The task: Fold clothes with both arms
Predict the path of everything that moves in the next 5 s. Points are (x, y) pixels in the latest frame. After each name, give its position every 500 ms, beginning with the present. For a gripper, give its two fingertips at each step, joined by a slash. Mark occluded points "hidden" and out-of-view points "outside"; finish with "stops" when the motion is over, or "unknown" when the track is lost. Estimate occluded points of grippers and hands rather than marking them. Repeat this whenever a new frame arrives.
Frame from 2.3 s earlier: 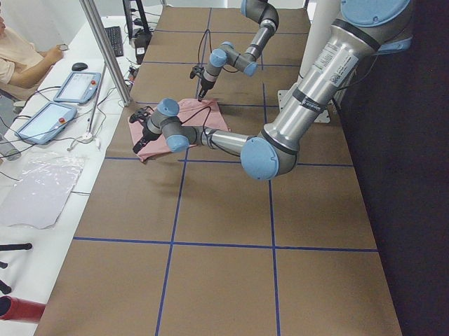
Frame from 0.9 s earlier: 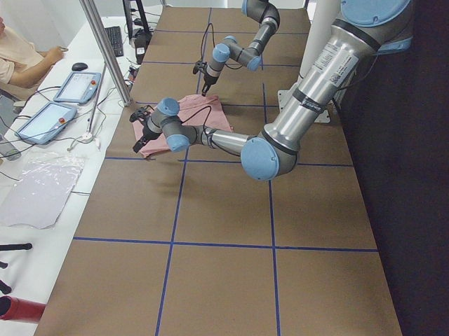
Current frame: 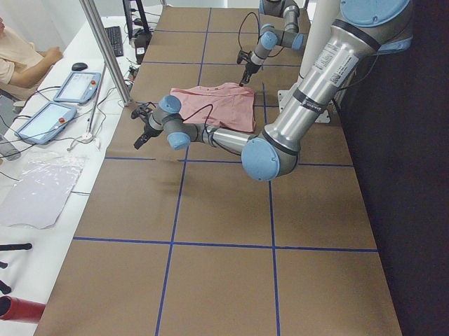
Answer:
robot's left gripper: (137, 147)/(149, 137) (145, 142)/(157, 130) (184, 135)/(191, 121) (229, 132)/(232, 118) (252, 128)/(252, 117) (254, 128)/(253, 120) (254, 131)/(253, 123) (254, 130)/(253, 125) (254, 127)/(254, 127) stops
robot's right gripper: (241, 86)/(241, 86) (243, 85)/(243, 82) (245, 82)/(245, 74) (245, 81)/(245, 74) (244, 81)/(245, 74) (244, 82)/(245, 74) (244, 82)/(245, 74) (244, 82)/(245, 74) (245, 82)/(246, 75) (249, 88)/(252, 82) (248, 90)/(251, 85)

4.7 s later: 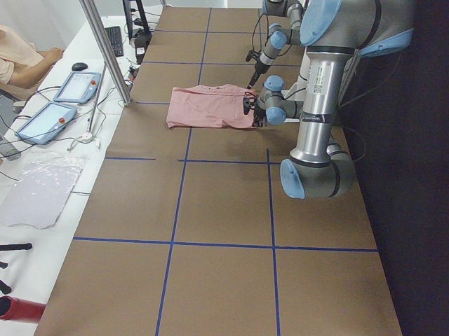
pink shirt: (212, 107) (212, 107) (212, 107) (212, 107) (212, 107) (217, 105) (225, 103) (231, 103) (237, 103) (234, 105) (230, 106)
robot's left gripper: (254, 126)/(254, 126) (254, 126)/(253, 126) (253, 126)/(253, 126) (253, 126)/(253, 126) (253, 126)/(253, 126) (254, 124)/(254, 124) (262, 106)/(262, 105) (274, 83)/(273, 82) (267, 89)/(267, 89) (248, 97)/(248, 97) (217, 108)/(217, 107)
robot's right gripper: (249, 89)/(251, 84) (247, 92)/(250, 87) (246, 94)/(249, 89) (246, 95)/(249, 90) (247, 94)/(248, 92) (247, 92)/(247, 92) (251, 77)/(251, 76) (260, 60)/(260, 60) (257, 65)/(257, 64) (240, 73)/(240, 73) (219, 80)/(219, 79)

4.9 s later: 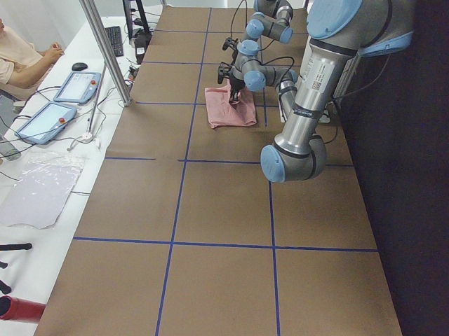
robot's left gripper: (227, 104)/(227, 104) (183, 125)/(186, 119) (183, 126)/(190, 114) (182, 132)/(193, 120) (165, 170)/(183, 158) (175, 216)/(191, 199) (195, 243)/(205, 220) (200, 241)/(209, 217) (197, 250)/(205, 224) (194, 258)/(202, 232) (197, 262)/(205, 235)
robot's right gripper: (226, 77)/(226, 77) (193, 87)/(196, 83) (189, 76)/(193, 68) (200, 51)/(201, 43) (211, 19)/(208, 11) (230, 7)/(229, 1) (236, 7)/(237, 1) (234, 5)/outside stops

